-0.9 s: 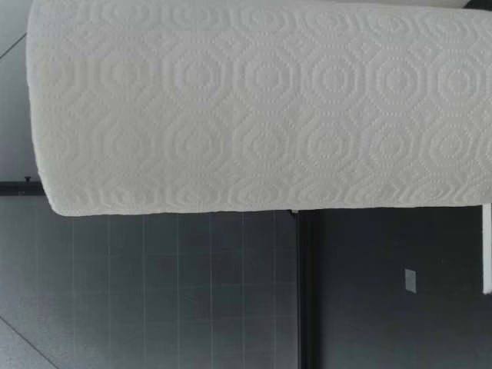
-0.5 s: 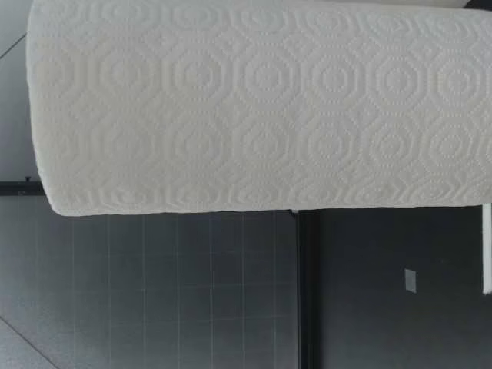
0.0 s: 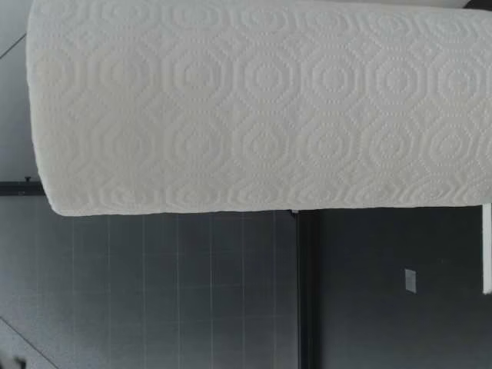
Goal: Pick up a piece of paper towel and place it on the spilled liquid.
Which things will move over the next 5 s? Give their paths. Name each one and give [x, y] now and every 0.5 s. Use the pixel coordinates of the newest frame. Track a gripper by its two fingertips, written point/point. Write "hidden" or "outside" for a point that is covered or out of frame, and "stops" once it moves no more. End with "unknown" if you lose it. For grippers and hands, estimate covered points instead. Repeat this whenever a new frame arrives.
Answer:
black and white gripper: [21, 360]/[0, 360] [16, 153]/[2, 148] [43, 150]/[28, 145] [59, 146]/[44, 141] [59, 145]/[45, 140] [60, 147]/[45, 142] [60, 152]/[46, 146] [61, 158]/[47, 152] [61, 165]/[48, 158] [62, 165]/[48, 159] [59, 172]/[44, 166]

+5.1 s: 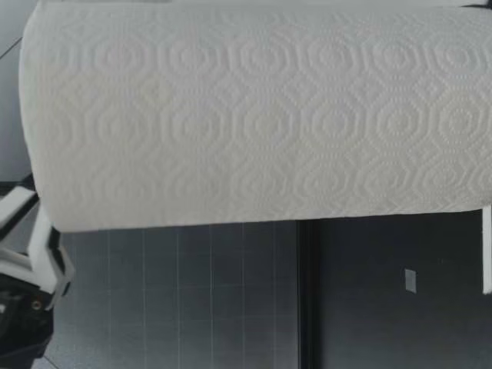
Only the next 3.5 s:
white paper towel roll: [255, 113] [257, 100] stops
black and white gripper: [58, 174]/[43, 168] [2, 273]/[0, 269] outside outside outside outside outside outside

